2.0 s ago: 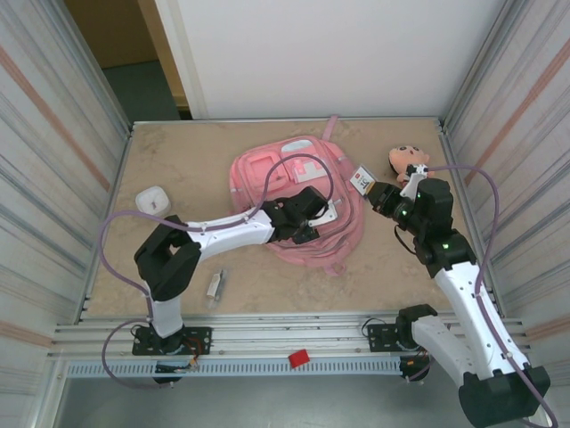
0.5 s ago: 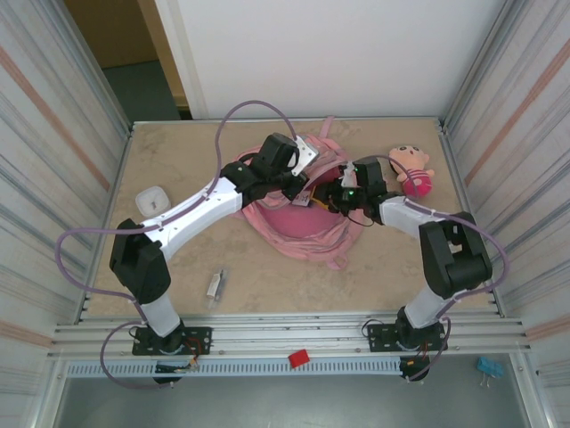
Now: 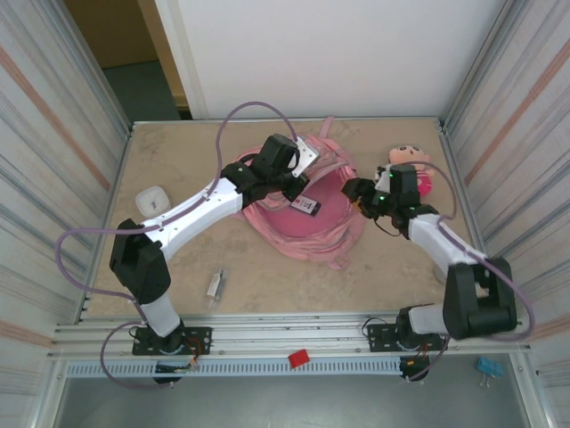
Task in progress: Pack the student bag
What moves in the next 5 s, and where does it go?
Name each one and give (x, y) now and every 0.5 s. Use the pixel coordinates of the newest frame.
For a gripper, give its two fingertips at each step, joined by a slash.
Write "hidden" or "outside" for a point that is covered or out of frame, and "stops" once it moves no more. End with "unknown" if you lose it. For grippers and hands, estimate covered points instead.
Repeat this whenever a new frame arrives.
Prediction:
robot's left gripper: (301, 173)/(302, 173) (302, 176)/(303, 177) (275, 172)/(294, 186) (235, 190)/(255, 194) (244, 201)/(257, 201) (244, 203)/(260, 202) (249, 207)/(254, 206) (249, 205)/(256, 204) (249, 204)/(251, 204) (252, 206)/(252, 206) (268, 226)/(269, 227)
robot's right gripper: (343, 187)/(352, 197) (336, 181)/(343, 193) (330, 182)/(337, 194) (329, 183)/(337, 195) (330, 184)/(338, 196) (330, 183)/(337, 195) (329, 183)/(337, 194) (329, 183)/(337, 194) (329, 183)/(336, 194) (315, 189)/(319, 195) (316, 185)/(318, 187)

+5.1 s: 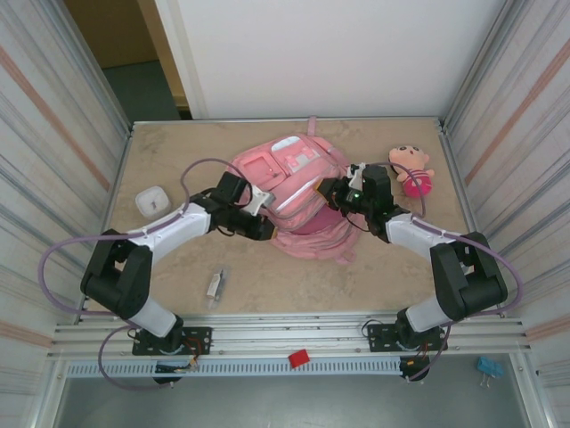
robot's left gripper: (274, 232)/(276, 233) (296, 239)/(298, 242) (307, 232)/(314, 251) (283, 224)/(286, 250) (284, 216)/(287, 235) (288, 226)/(288, 228) (290, 227)/(291, 228) (302, 215)/(303, 216) (303, 213)/(305, 214) stops
robot's right gripper: (316, 185)/(318, 187) (314, 182)/(316, 185) (313, 184)/(314, 186) (316, 188)/(318, 190) (316, 189)/(318, 191) (317, 190)/(319, 192) (331, 187)/(342, 194) (326, 201)/(338, 205) (314, 213)/(326, 216) (318, 208)/(325, 210) (319, 207)/(329, 209)

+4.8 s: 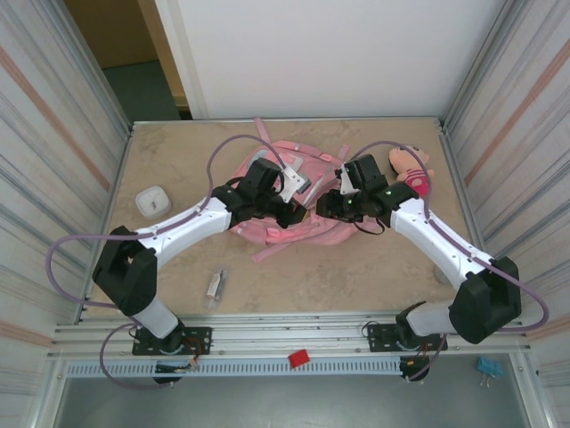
pink backpack: (295, 195) (295, 195) (295, 195) (295, 195) (293, 200) (290, 202) (287, 200) (284, 196) (281, 197) (277, 197) (271, 198)
robot's left gripper: (306, 209)/(307, 210) (305, 209)/(307, 210) (306, 209)/(307, 210) (305, 209)/(306, 210) (292, 213)/(296, 219) (239, 213)/(261, 212) (234, 216)/(256, 209) (237, 180)/(257, 172) (223, 217)/(237, 203) (242, 229)/(251, 212) (250, 217)/(253, 210)
robot's right gripper: (320, 207)/(329, 210) (325, 204)/(333, 206) (321, 205)/(332, 207) (324, 208)/(326, 208) (332, 213)/(333, 213) (327, 218)/(328, 219) (318, 221)/(319, 221) (286, 219)/(287, 219) (274, 221)/(274, 221) (266, 221)/(267, 221) (266, 221)/(267, 221)

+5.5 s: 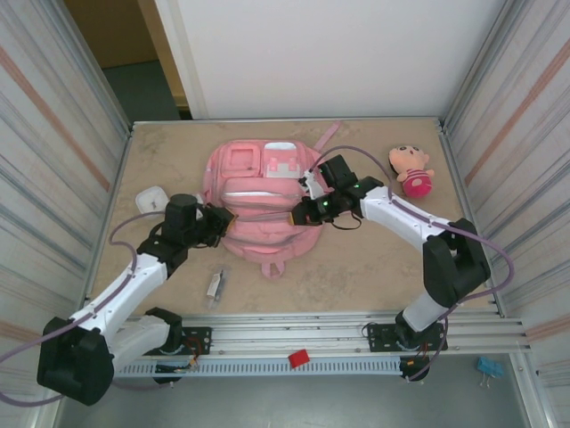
pink backpack: (265, 199) (257, 199) (260, 202) (263, 207) (265, 213) (268, 218) (267, 218) (267, 218) (274, 216) stops
robot's left gripper: (231, 214)/(231, 213) (221, 217)/(221, 216) (229, 191)/(248, 192) (277, 213)/(288, 234) (282, 222)/(282, 222) (281, 238)/(281, 239) (284, 238)/(284, 239) (284, 235)/(284, 236) (295, 227)/(295, 228) (279, 198)/(293, 226) (264, 212)/(279, 239)
robot's right gripper: (292, 219)/(293, 219) (305, 216)/(305, 216) (305, 215)/(306, 215) (303, 215)/(304, 215) (308, 213)/(308, 213) (320, 210)/(320, 210) (318, 203)/(319, 203) (317, 201)/(318, 201) (342, 172)/(353, 176) (331, 173)/(348, 174) (297, 183)/(312, 177)

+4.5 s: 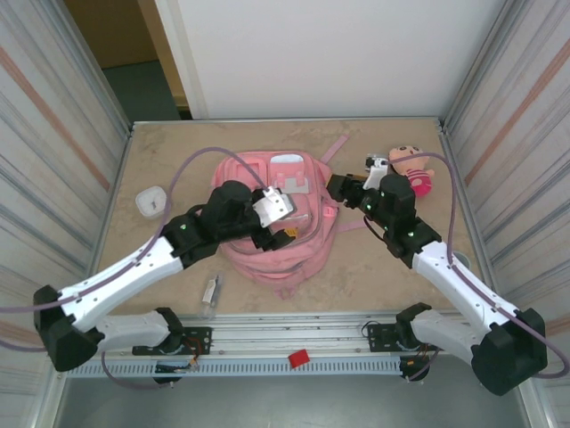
robot's left gripper: (279, 198)/(294, 226) (264, 211)/(279, 238) (264, 216)/(277, 243) (270, 228)/(271, 232) (266, 228)/(268, 231) (263, 223)/(266, 226) (262, 221)/(265, 225) (262, 220)/(265, 224) (262, 219)/(264, 223) (263, 217)/(266, 220) (265, 214)/(268, 217)
robot's right gripper: (332, 173)/(348, 174) (297, 183)/(313, 176) (303, 194)/(320, 190) (308, 199)/(325, 195) (300, 205)/(313, 201) (297, 215)/(306, 211) (304, 218)/(316, 210) (298, 220)/(302, 218) (302, 221)/(303, 221) (297, 224)/(298, 224) (285, 222)/(291, 220)

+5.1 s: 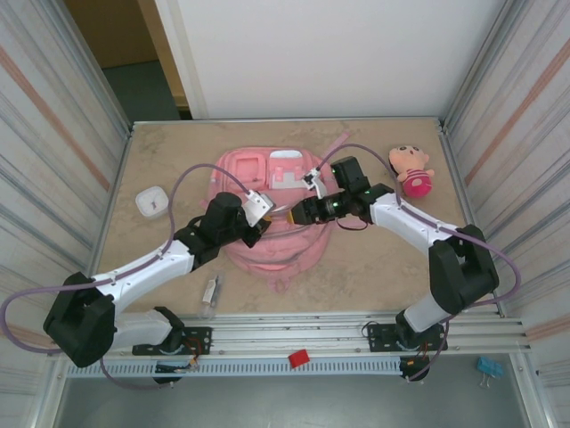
pink backpack: (273, 210) (267, 204) (265, 202) (265, 202) (265, 202) (265, 202) (273, 203) (281, 207) (281, 214) stops
robot's left gripper: (265, 212)/(268, 215) (265, 211)/(269, 215) (263, 214)/(277, 223) (269, 223)/(282, 225) (277, 219)/(289, 220) (281, 216)/(282, 216) (250, 222)/(250, 222) (247, 223)/(248, 223) (257, 228)/(257, 228) (251, 225)/(251, 225) (252, 226)/(253, 226)
robot's right gripper: (289, 217)/(296, 216) (291, 204)/(294, 206) (290, 204)/(291, 205) (287, 203)/(288, 203) (286, 205)/(287, 205) (288, 205)/(289, 205) (305, 205)/(306, 205) (288, 208)/(302, 199) (264, 227)/(276, 210) (278, 215)/(278, 215) (271, 225)/(285, 206)

